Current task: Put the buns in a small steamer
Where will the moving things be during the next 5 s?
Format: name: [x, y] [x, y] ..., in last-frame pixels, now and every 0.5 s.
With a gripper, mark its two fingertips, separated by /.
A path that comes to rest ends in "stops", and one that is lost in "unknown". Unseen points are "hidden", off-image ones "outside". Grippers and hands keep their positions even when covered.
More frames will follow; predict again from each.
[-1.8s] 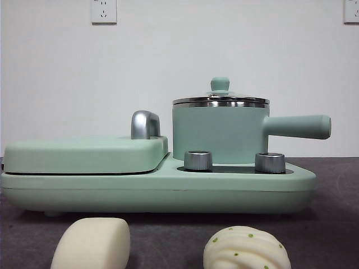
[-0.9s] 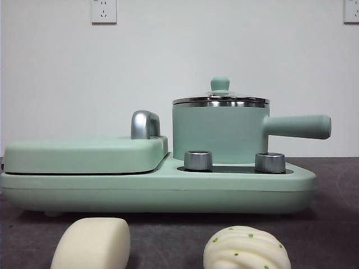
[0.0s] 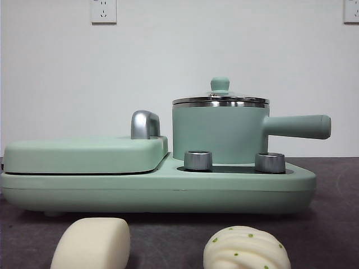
left gripper: outside outside [42, 23]/[38, 29] [74, 20]/[61, 32] [99, 9]/[84, 25] [159, 33]/[142, 46] [213, 57]/[195, 67] [232, 75]/[215, 82] [232, 82]/[220, 86] [232, 84]/[221, 88] [232, 86]/[221, 90]
right gripper: outside outside [324, 15]/[328, 19] [285, 29]/[295, 34] [284, 29]/[300, 34] [284, 29]/[302, 36] stops

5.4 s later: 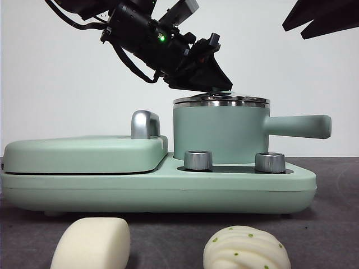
glass lid with green knob: [222, 96] [221, 91] [206, 66] [145, 28] [74, 16] [48, 10] [42, 8] stops
plain white bun: [91, 249] [91, 249] [91, 249] [91, 249] [91, 249] [91, 249] [91, 249] [92, 248] [110, 205] [176, 66] [217, 37]
left gripper: [232, 87]/[222, 90] [232, 82]/[222, 86] [215, 49]/[206, 53] [153, 6]/[143, 14] outside outside outside outside outside outside outside
right gripper: [284, 28]/[302, 36] [284, 29]/[302, 37] [286, 33]/[304, 42] [274, 26]/[291, 37] [205, 37]/[222, 52] [134, 110]/[165, 110] [83, 208]/[123, 193] [77, 256]/[117, 235] [103, 218]/[140, 207] [168, 59]/[201, 74] [208, 31]/[238, 42]

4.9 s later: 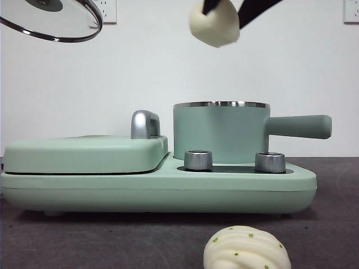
plain white bun: [214, 22] [214, 72] [203, 101] hidden hidden hidden hidden hidden hidden hidden hidden
swirled bun with green specks: [247, 253] [247, 253] [247, 253] [247, 253] [247, 253] [247, 253] [247, 253] [247, 253] [248, 252] [260, 235] [265, 59]
right gripper: [205, 13]/[237, 29] [207, 70]/[233, 74] [195, 104]/[221, 105] [193, 113]/[220, 114] [207, 53]/[235, 62] [221, 60]/[244, 70] [255, 139]/[260, 125] [245, 209]/[242, 176] [254, 268]/[246, 238] [265, 255]/[264, 225] [260, 60]/[289, 56]

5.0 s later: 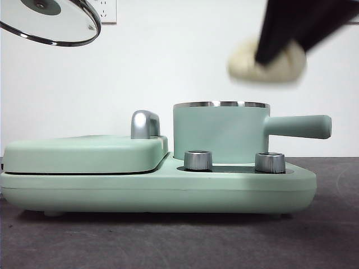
glass lid with green knob: [39, 12] [39, 12] [39, 12] [39, 12] [39, 12] [44, 18] [59, 31] [140, 51] [206, 59] [218, 80] [219, 93]
swirled bun with green specks: [267, 61] [231, 20] [227, 78] hidden hidden hidden hidden hidden hidden hidden hidden
left gripper: outside outside outside outside outside outside [72, 8]/[62, 16] [151, 31]/[141, 38] [215, 43]/[205, 48] [227, 67]/[217, 72] [229, 82]/[219, 86]
right gripper: [261, 62]/[291, 57] [222, 20]/[250, 21] [220, 90]/[241, 87] [223, 107]/[247, 107] [216, 47]/[247, 52] outside [317, 0]/[334, 11] outside outside outside [331, 0]/[352, 6]

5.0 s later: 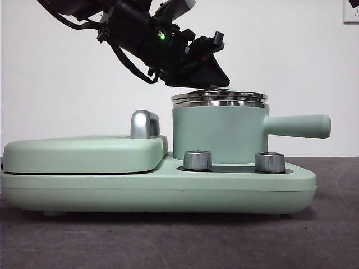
left gripper: [229, 83]/[219, 87] [232, 87]/[222, 90] [232, 85]/[219, 90] [221, 69]/[196, 81] [163, 34]/[138, 52] [94, 28]/[67, 49] [51, 11]/[28, 30] [35, 9]/[32, 14] [30, 14]/[27, 20] outside outside
right gripper: [331, 0]/[352, 6] [331, 0]/[352, 6] [331, 0]/[352, 6] [327, 0]/[350, 7] [311, 2]/[341, 12] [286, 16]/[323, 37] [251, 22]/[282, 40] [261, 22]/[268, 27] [260, 21]/[265, 25] stops

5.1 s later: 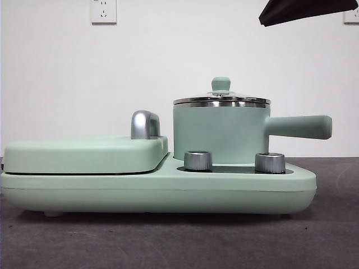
right gripper: [260, 21]/[265, 25] [260, 21]/[265, 25] [284, 19]/[289, 23] [316, 16]/[320, 21] outside outside outside outside outside outside outside

